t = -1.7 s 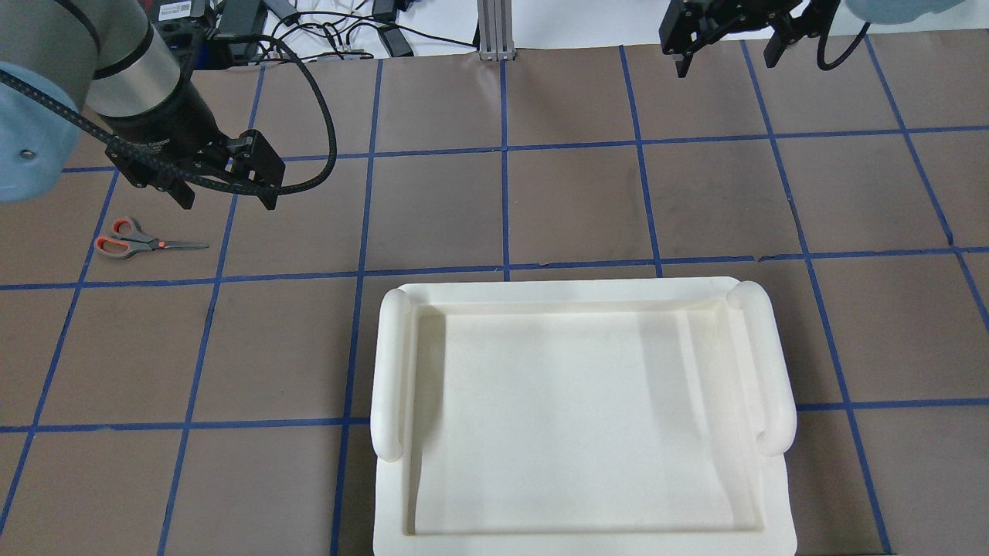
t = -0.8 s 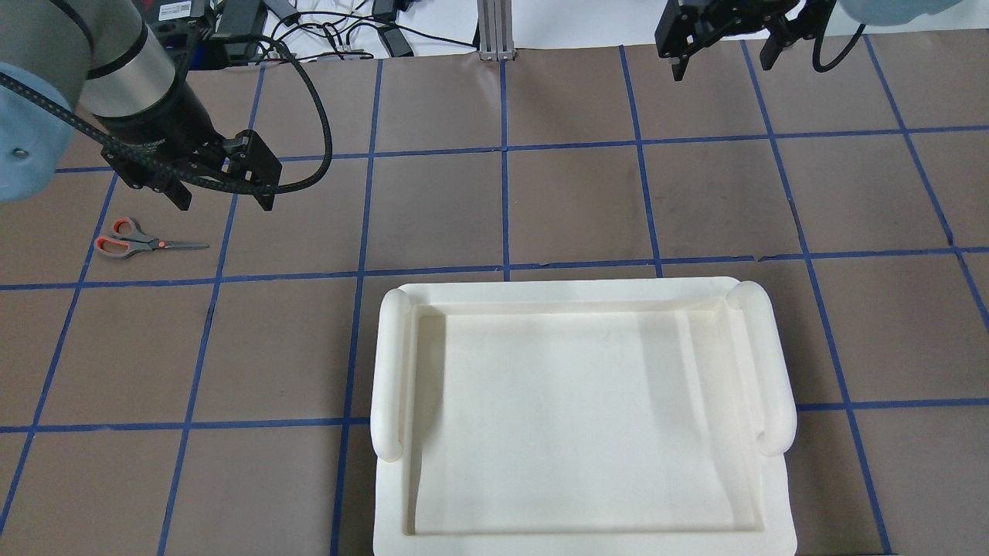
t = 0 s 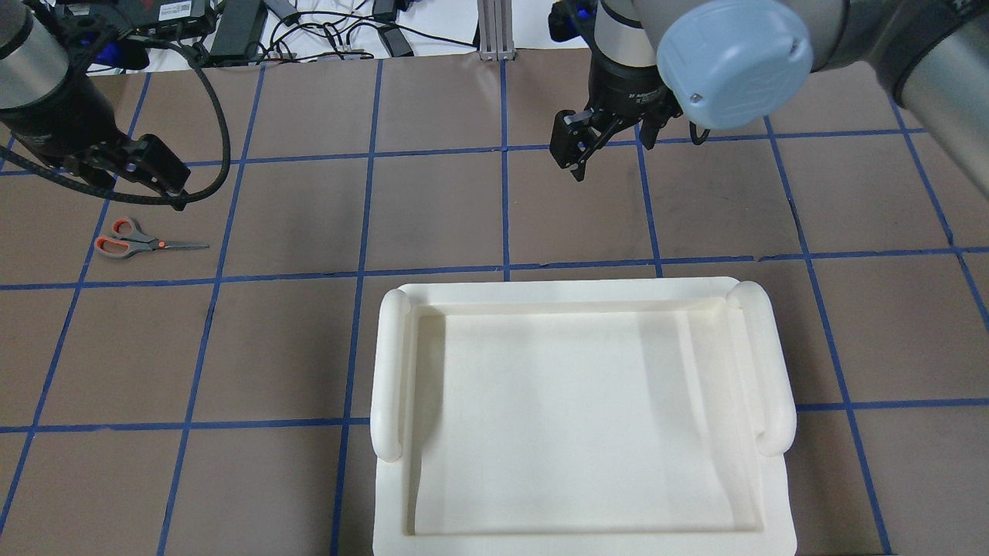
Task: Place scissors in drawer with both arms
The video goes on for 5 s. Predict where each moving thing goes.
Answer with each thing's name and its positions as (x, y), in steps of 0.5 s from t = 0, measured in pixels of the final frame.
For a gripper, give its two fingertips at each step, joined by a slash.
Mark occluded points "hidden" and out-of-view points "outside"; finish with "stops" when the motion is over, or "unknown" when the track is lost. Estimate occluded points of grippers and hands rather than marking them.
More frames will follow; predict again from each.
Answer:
orange-handled scissors: (145, 241) (145, 241) (145, 241) (145, 241) (145, 241) (145, 241) (145, 241) (146, 238) (148, 232) (148, 221) (147, 215)
robot's left gripper: (114, 191)/(183, 205) (56, 186)/(97, 223) (71, 196)/(86, 242) (103, 212)/(101, 257) (130, 225)/(119, 268) (150, 224)/(135, 266) (159, 224)/(143, 266) (159, 231)/(146, 261) (158, 233)/(151, 247) (168, 212)/(161, 227) (164, 204)/(155, 219)
robot's right gripper: (581, 172)/(646, 145) (571, 212)/(618, 172) (556, 215)/(593, 169) (558, 220)/(584, 170) (548, 237)/(568, 183) (546, 249)/(556, 195) (550, 257)/(548, 205) (550, 273)/(545, 224) (554, 294)/(551, 246) (548, 300)/(546, 252) (546, 307)/(543, 259)

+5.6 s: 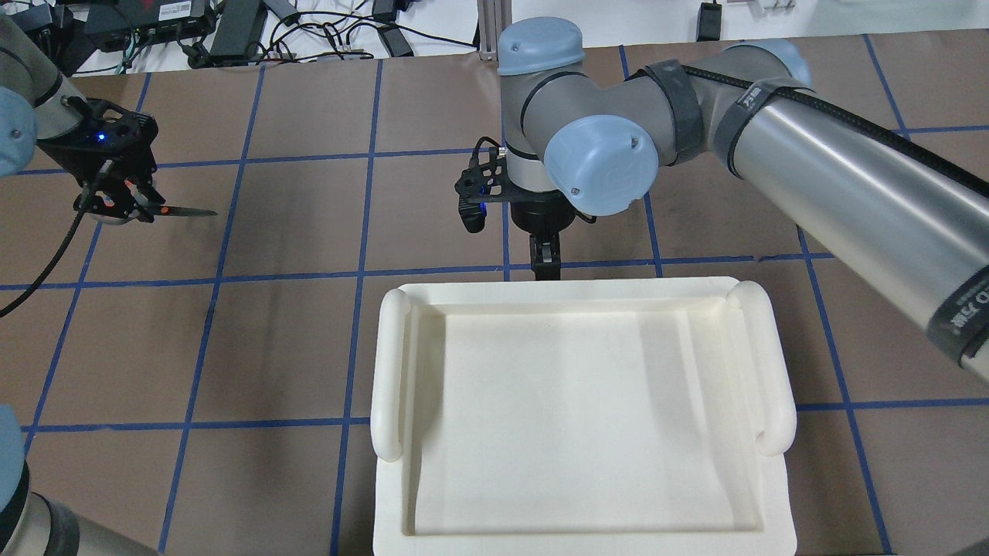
wooden drawer with white handle: hidden hidden hidden hidden hidden hidden (550, 334) (550, 320) (550, 304) (548, 288) (547, 280)
white plastic tray: (581, 420) (581, 420) (581, 418) (581, 414) (581, 411) (578, 389) (575, 388) (578, 392) (581, 395) (581, 407) (581, 414)
robot's right gripper: (547, 308)/(544, 261) (548, 309)/(544, 262) (547, 309)/(544, 263) (546, 304)/(543, 258) (544, 293)/(539, 247) (541, 274)/(535, 229) (537, 262)/(531, 217) (539, 243)/(533, 198) (540, 228)/(534, 184) (537, 216)/(531, 171) (537, 208)/(531, 163)

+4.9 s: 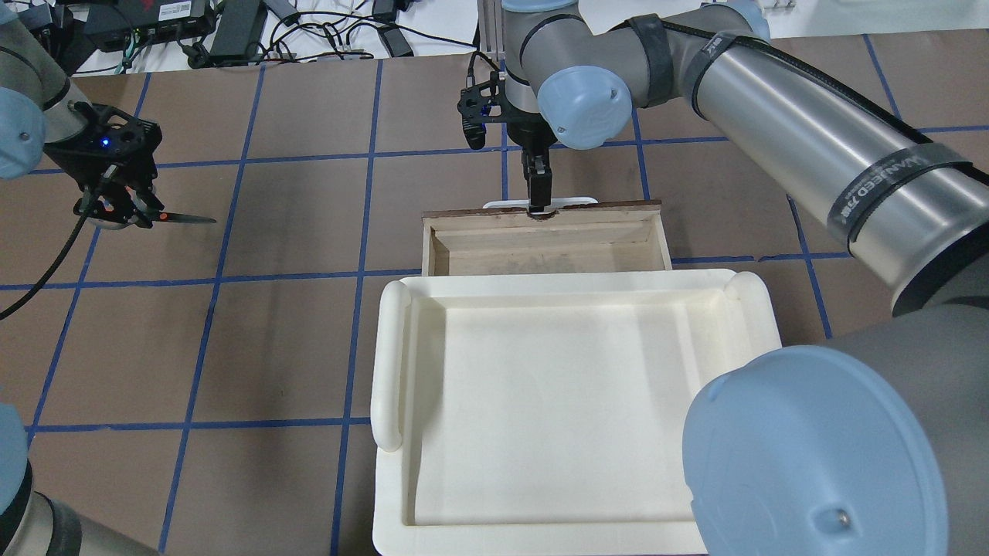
orange-handled scissors: (147, 213) (147, 213) (148, 213) (148, 213) (149, 212) (155, 209) (174, 197) (230, 184) (317, 184) (398, 201) (470, 237)
robot's left gripper: (158, 211)/(149, 226) (159, 211)/(150, 226) (160, 211)/(151, 226) (161, 210)/(151, 225) (161, 210)/(151, 225) (165, 206)/(155, 221) (186, 196)/(177, 211) (245, 179)/(235, 195) (329, 176)/(321, 193) (411, 194)/(403, 213) (474, 228)/(468, 247)
robot's right gripper: (537, 210)/(531, 165) (537, 203)/(531, 158) (536, 202)/(530, 158) (533, 202)/(529, 156) (530, 185)/(533, 137) (551, 145)/(576, 93) (652, 130)/(706, 86) (703, 131)/(782, 111) (720, 141)/(810, 129) stops

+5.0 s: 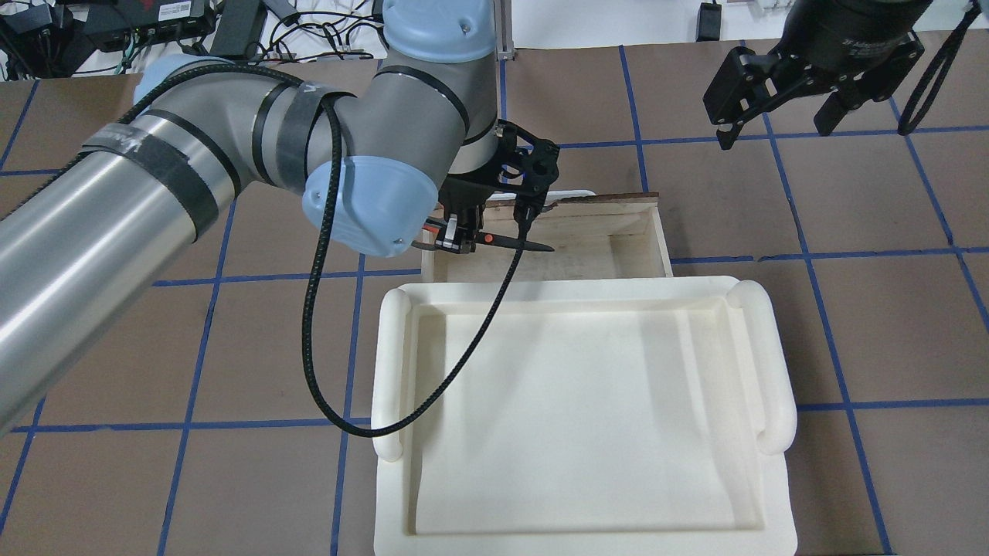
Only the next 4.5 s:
orange-handled scissors: (471, 238) (489, 250) (506, 262) (518, 272) (510, 272) (503, 272) stops
robot's left gripper: (475, 229)/(469, 248) (519, 249)/(512, 268) (523, 263)/(517, 281) (522, 263)/(516, 283) (515, 245)/(512, 273) (470, 193)/(486, 220) (360, 143)/(411, 158) (265, 147)/(338, 148) (219, 162)/(295, 157) (204, 175)/(281, 169)
robot's right gripper: (726, 140)/(817, 128) (725, 141)/(816, 129) (722, 141)/(813, 129) (722, 141)/(812, 129) (722, 141)/(812, 129) (722, 141)/(811, 129) (722, 141)/(811, 128) (722, 141)/(811, 128) (720, 143)/(810, 131) (705, 151)/(794, 137)

